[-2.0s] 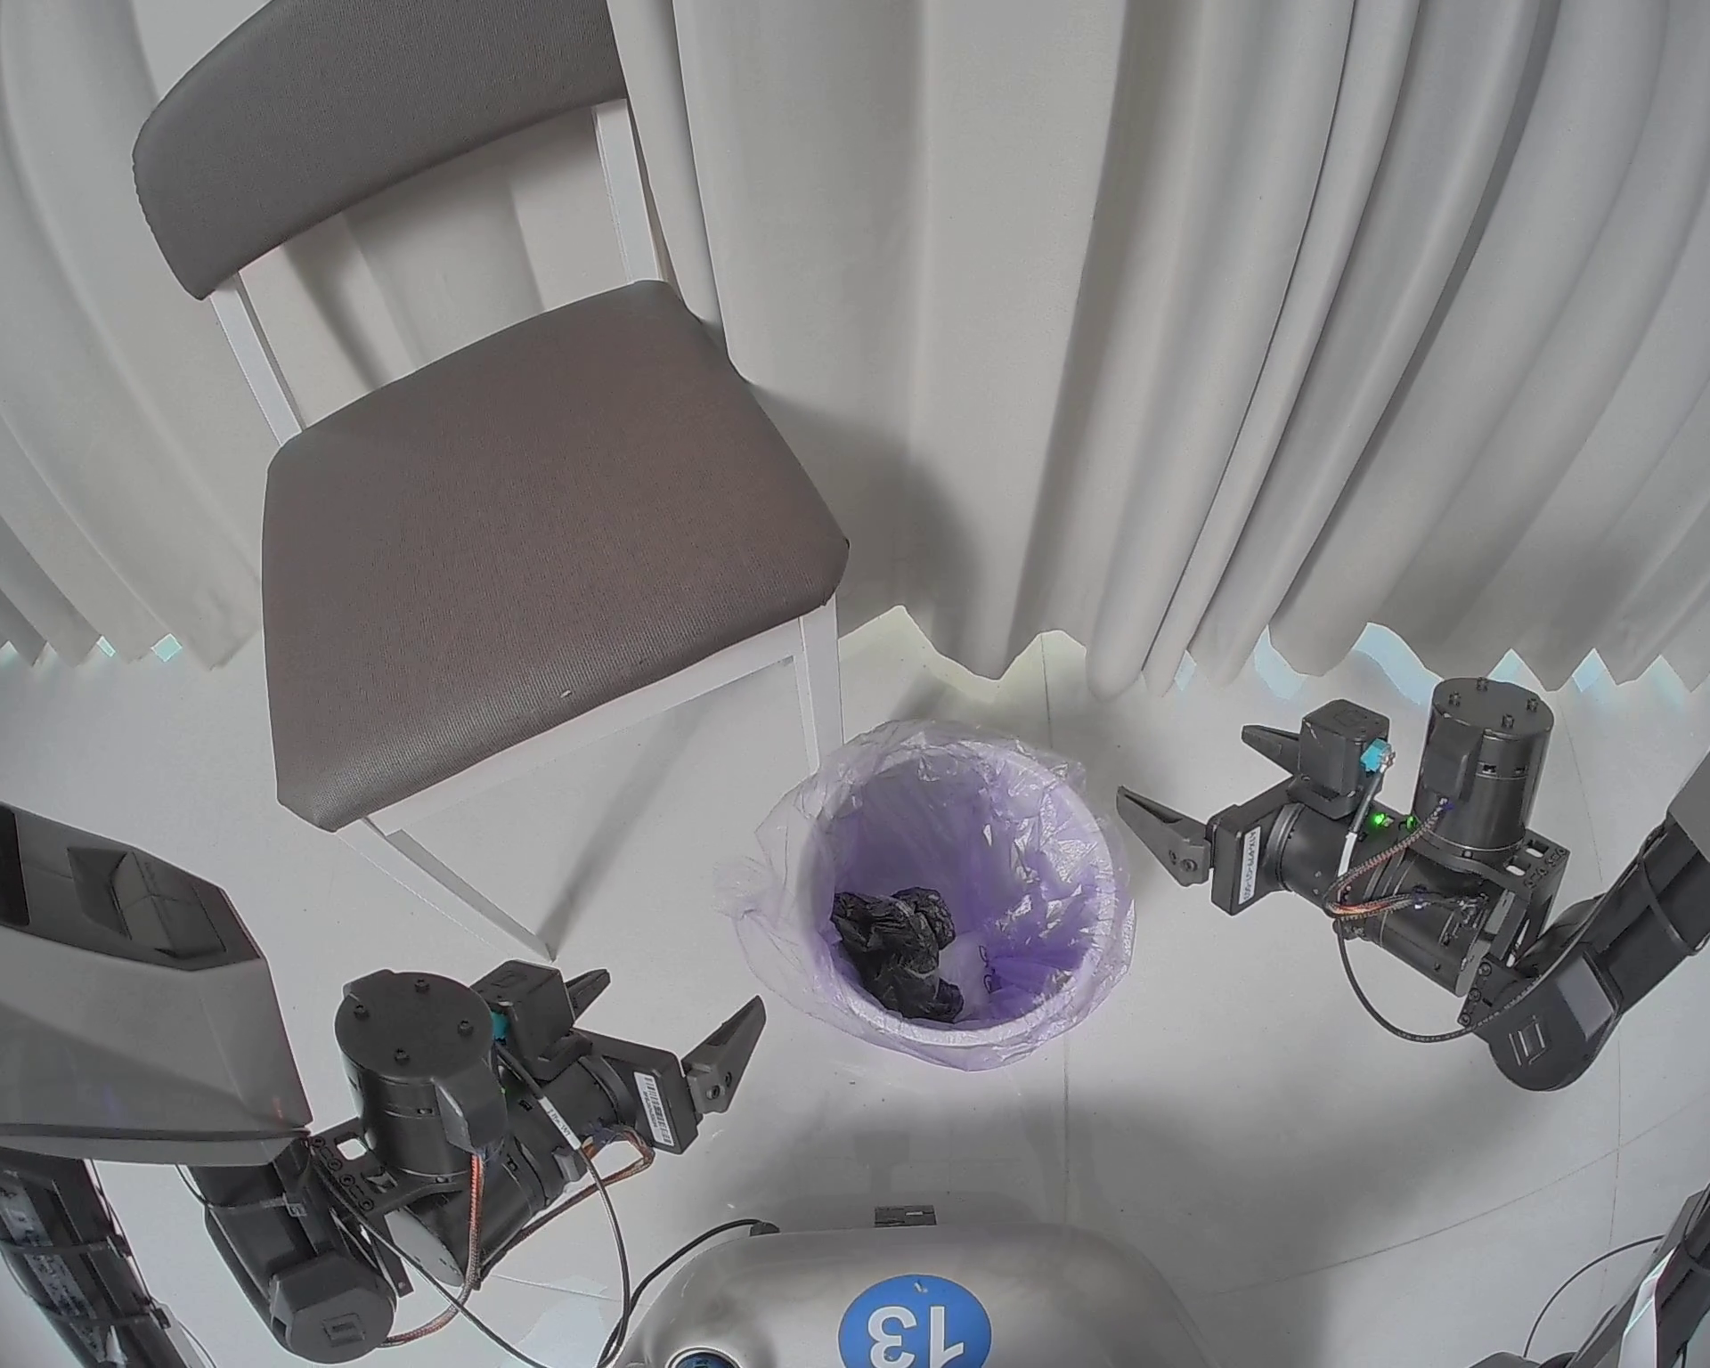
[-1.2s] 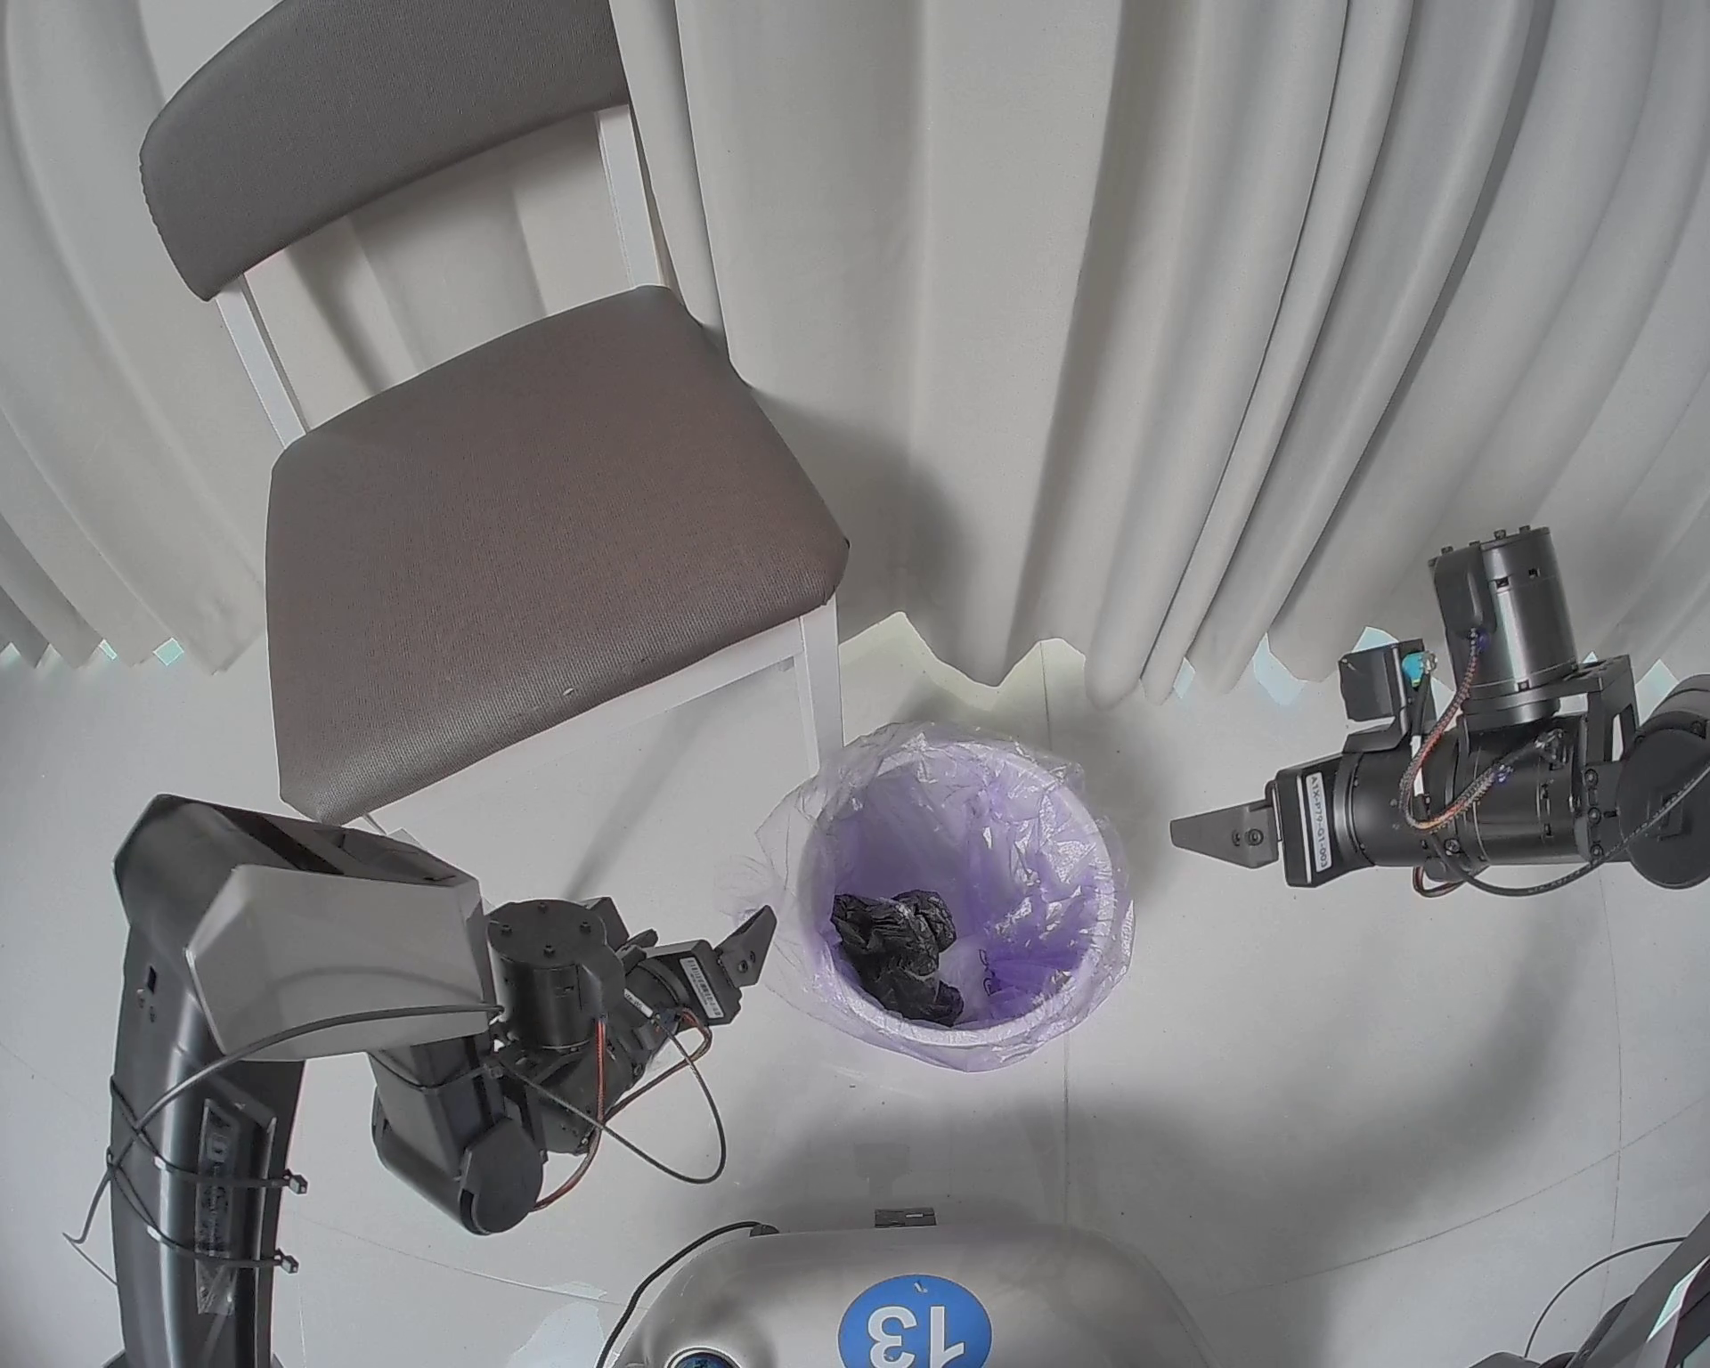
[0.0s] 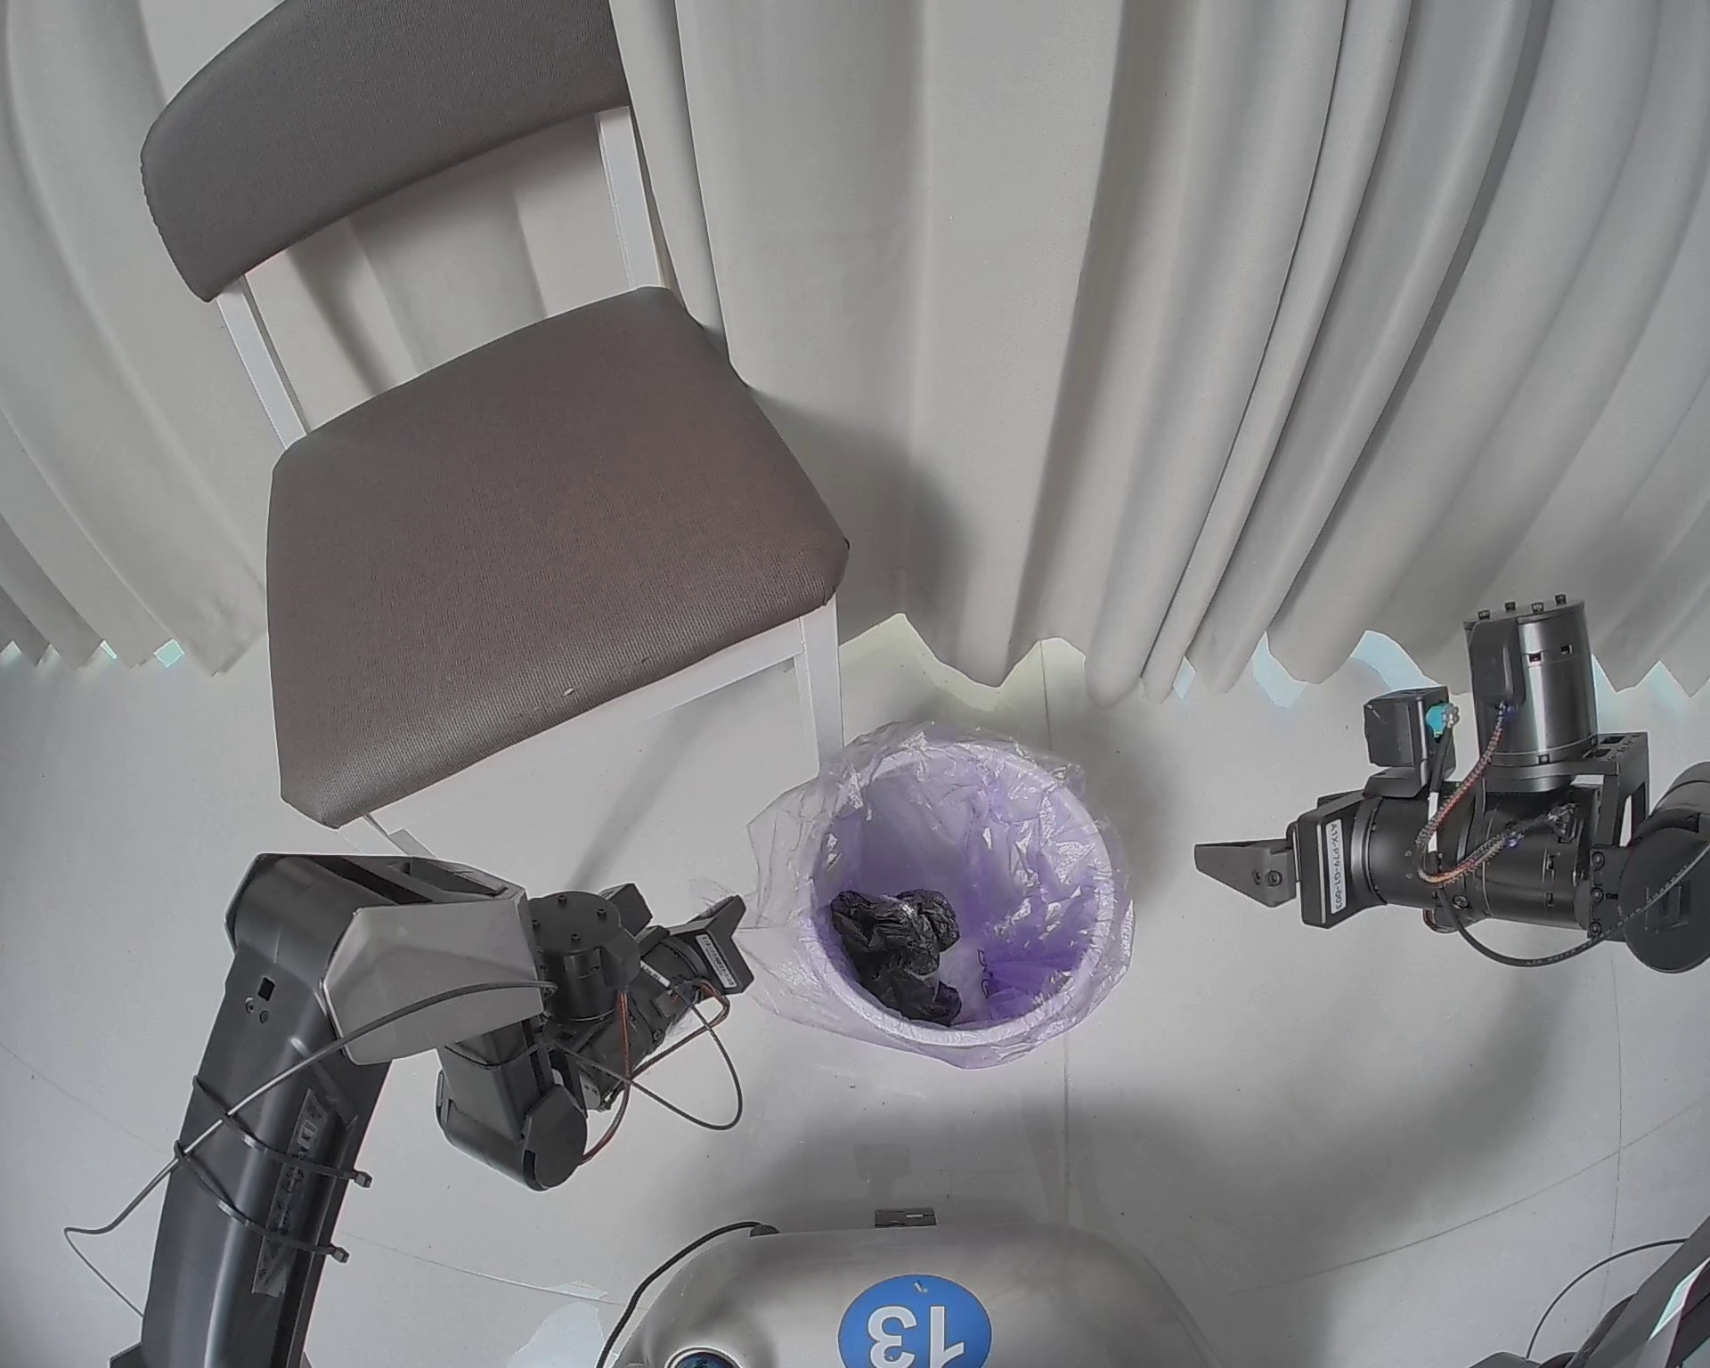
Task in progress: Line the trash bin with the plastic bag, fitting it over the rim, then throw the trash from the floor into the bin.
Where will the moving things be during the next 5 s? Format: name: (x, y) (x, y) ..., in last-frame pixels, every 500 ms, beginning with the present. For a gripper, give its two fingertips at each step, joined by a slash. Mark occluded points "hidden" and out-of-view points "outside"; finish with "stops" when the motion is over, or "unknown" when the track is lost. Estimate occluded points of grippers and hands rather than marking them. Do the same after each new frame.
crumpled black plastic trash: (895, 954) (893, 941) (892, 923) (897, 918) (902, 915) (906, 915) (906, 918) stops
robot's left gripper: (743, 910)/(747, 909) (773, 911)/(778, 911) (776, 877)/(780, 878) (802, 894)/(805, 896) (792, 906)/(795, 908) (749, 885)/(817, 924) (673, 899)/(755, 945) (531, 871)/(633, 921) (509, 850)/(616, 899) (500, 842)/(608, 891) (496, 840)/(605, 888)
robot's right gripper: (1205, 858)/(1323, 814) (1213, 850)/(1321, 811) (1210, 888)/(1295, 828) (1212, 945)/(1283, 871) (1208, 971)/(1276, 896) (1197, 1005)/(1257, 922) (1178, 1017)/(1233, 929) (1132, 1030)/(1171, 925) (1092, 1003)/(1125, 903) (1101, 956)/(1110, 926) (1101, 909)/(1103, 905)

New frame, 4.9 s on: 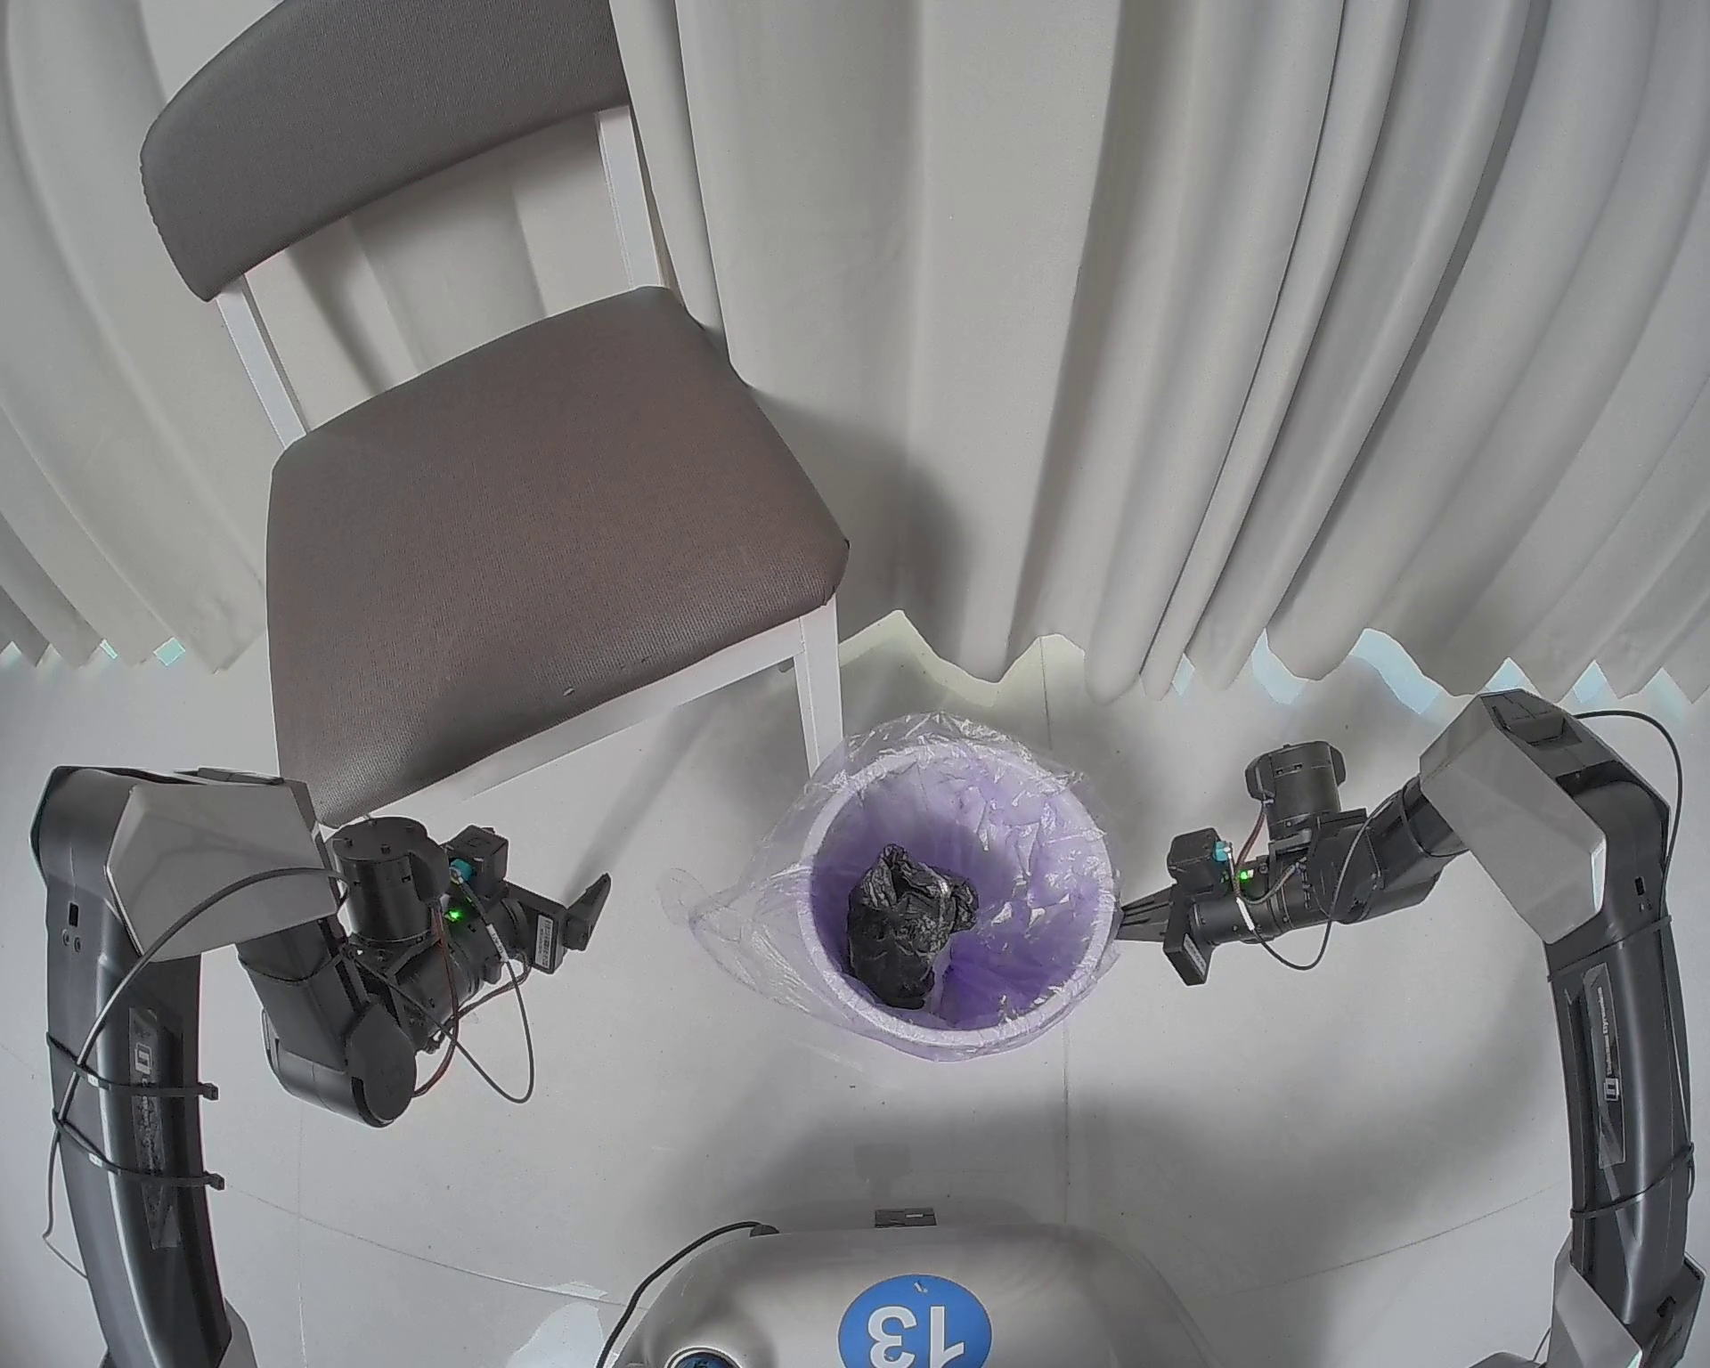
robot's left gripper: (497, 840)/(606, 888) (483, 832)/(592, 879) (485, 809)/(595, 856) (514, 846)/(625, 903) (625, 904)/(728, 974) (683, 903)/(777, 964) (746, 916)/(750, 919) (760, 899)/(764, 901) (770, 920)/(773, 923) (772, 937)/(774, 941) (789, 922)/(792, 925)
robot's right gripper: (1100, 925)/(1102, 921) (1100, 893)/(1101, 889) (1088, 940)/(1097, 918) (1090, 929)/(1110, 856) (1228, 867)/(1253, 795) (1302, 837)/(1329, 757) (1341, 820)/(1368, 732) (1346, 826)/(1373, 735) (1322, 838)/(1349, 748) (1297, 856)/(1323, 767) (1296, 854)/(1323, 767)

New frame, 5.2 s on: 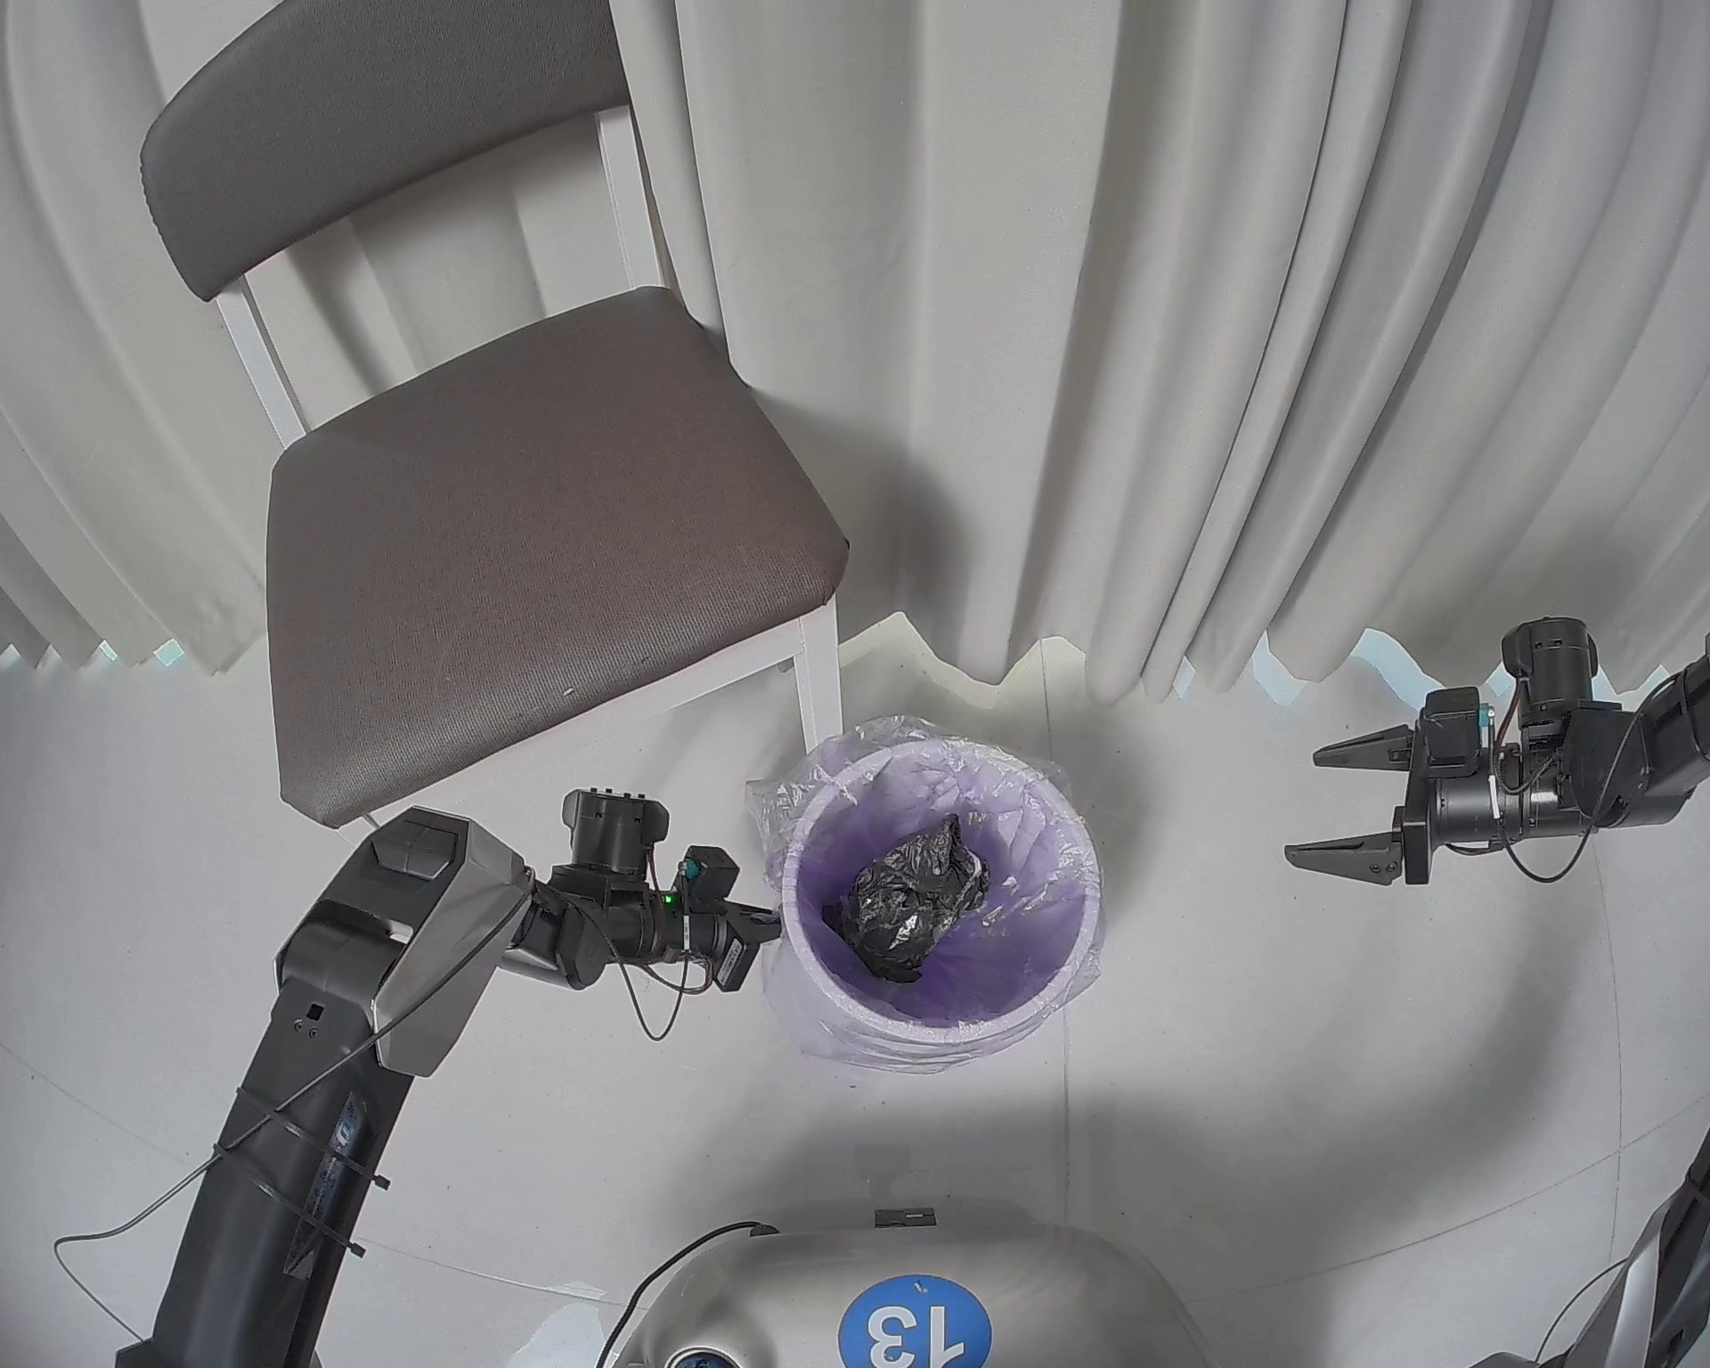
robot's left gripper: (790, 928)/(793, 932) (749, 897)/(803, 968) (701, 877)/(755, 952) (680, 838)/(744, 907) (680, 855)/(746, 926) (686, 860)/(755, 939) (738, 898)/(808, 992) (764, 824)/(846, 928) (742, 661)/(855, 758) (597, 462)/(738, 505) (386, 447)/(536, 458)
robot's right gripper: (1293, 855)/(1319, 769) (1289, 861)/(1315, 775) (1286, 865)/(1312, 779) (1283, 865)/(1309, 777) (1293, 874)/(1319, 781) (1316, 874)/(1342, 772) (1365, 885)/(1394, 773) (1423, 841)/(1458, 732) (1458, 696)/(1528, 630) (1482, 603)/(1571, 577) (1542, 547)/(1634, 538)

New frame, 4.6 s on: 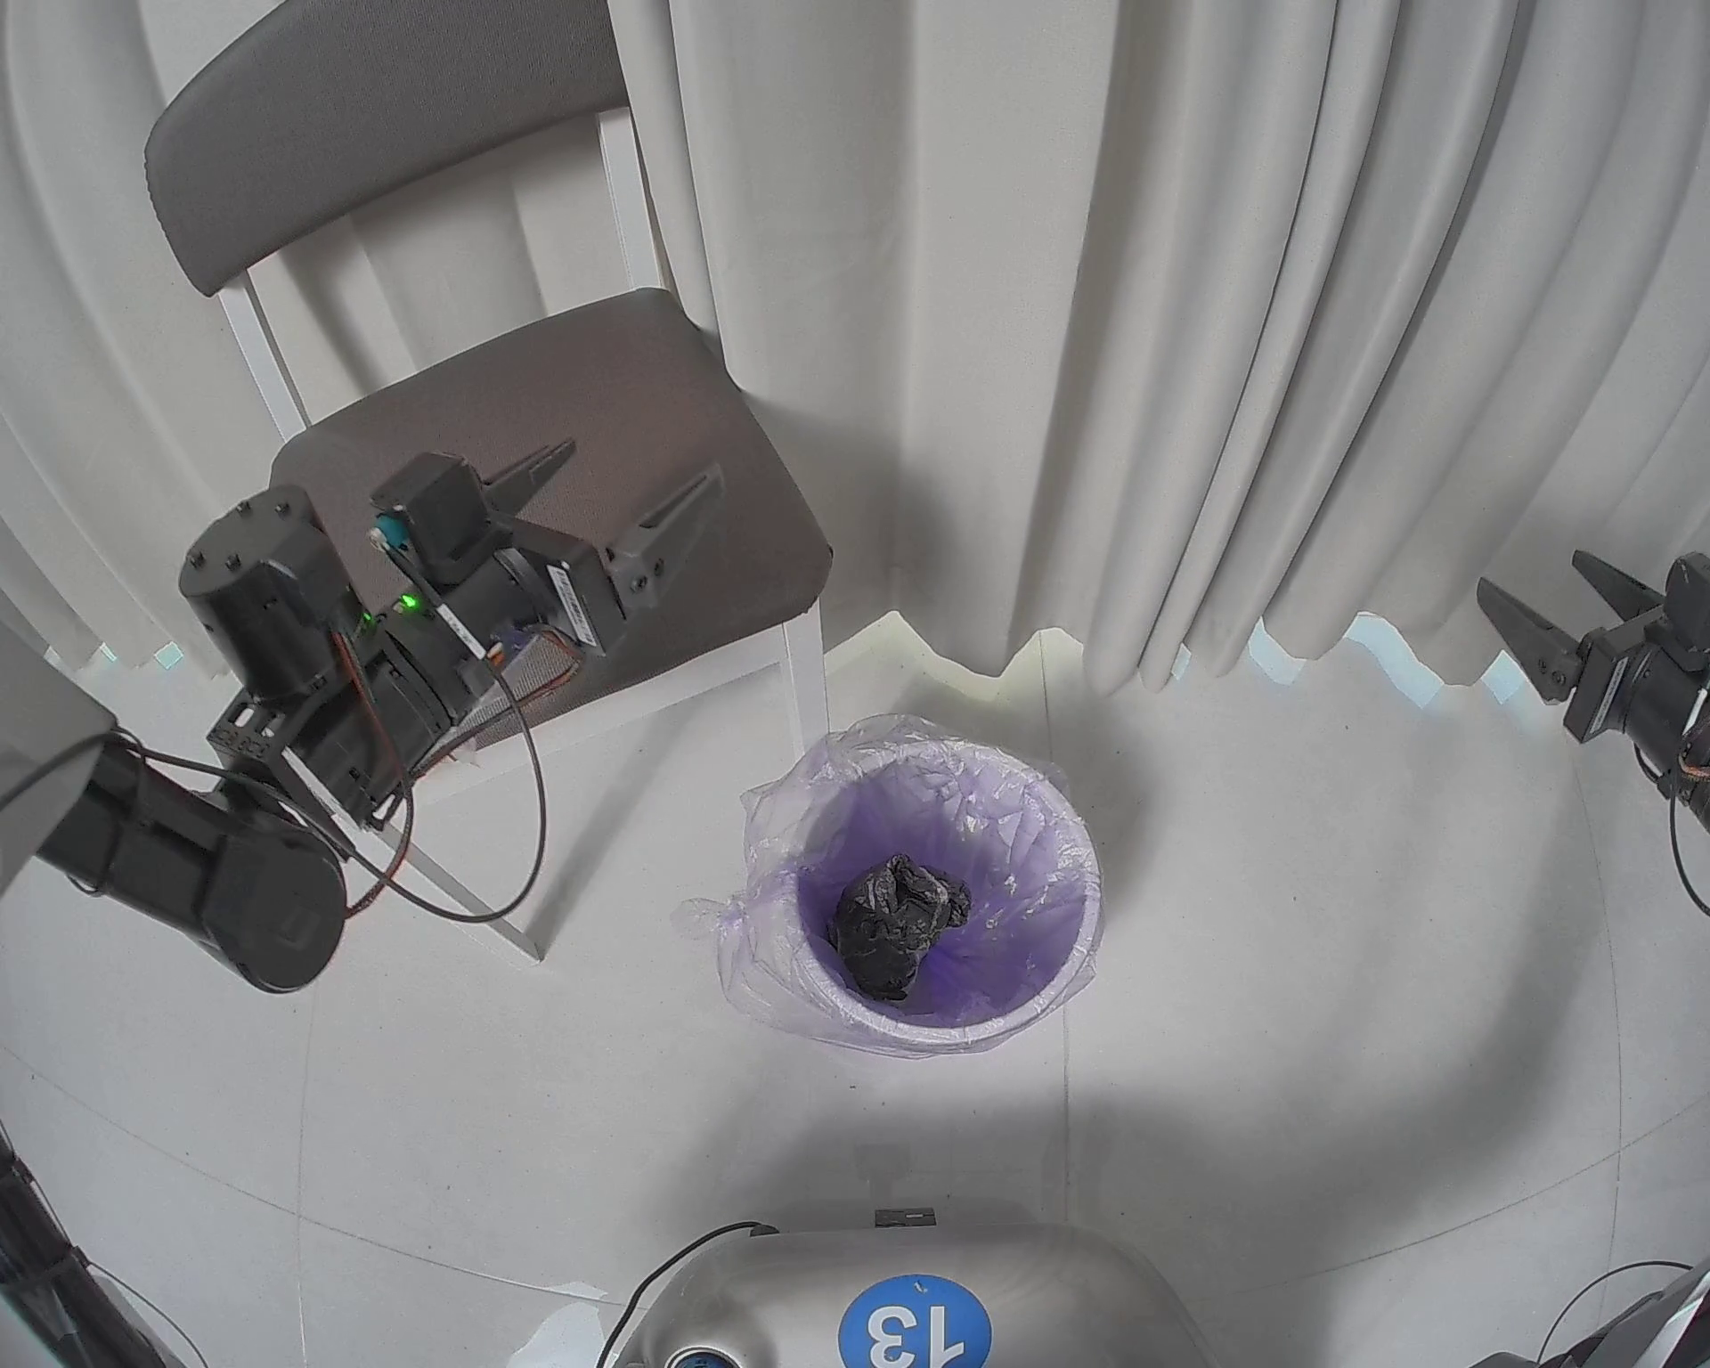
robot's left gripper: (559, 456)/(701, 488) (322, 438)/(473, 443) (54, 516)/(181, 507) outside outside outside outside outside outside (3, 1110)/(99, 1123) (48, 1128)/(156, 1164)
robot's right gripper: (1497, 574)/(1587, 553) (1561, 557)/(1651, 550) outside outside outside outside outside outside outside outside outside

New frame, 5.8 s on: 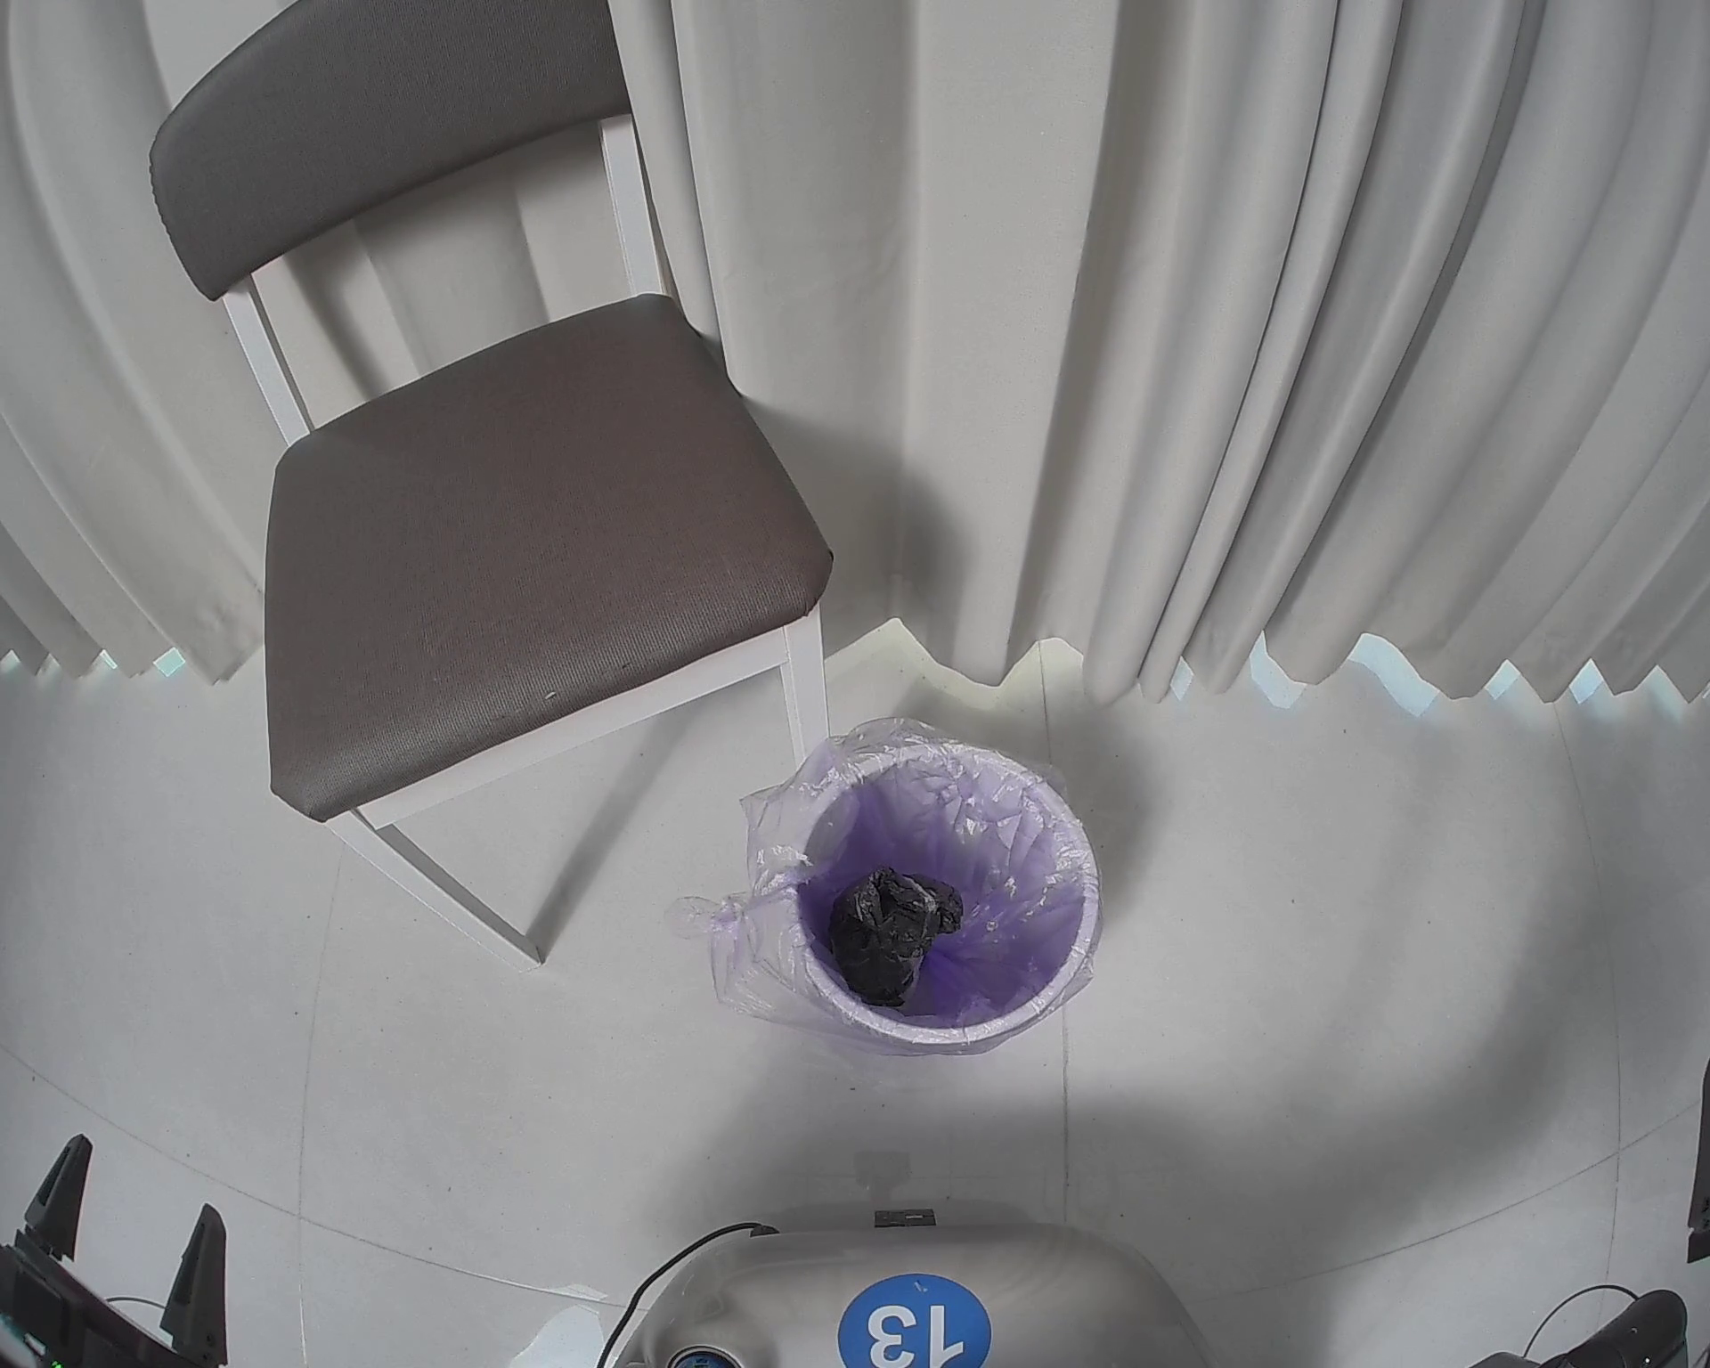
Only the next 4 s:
robot's right gripper: outside (1634, 1124)/outside (1627, 1131)/outside (1608, 1153)/(1708, 1067) (1612, 1146)/(1701, 1086) (1608, 1151)/(1697, 1087) stops

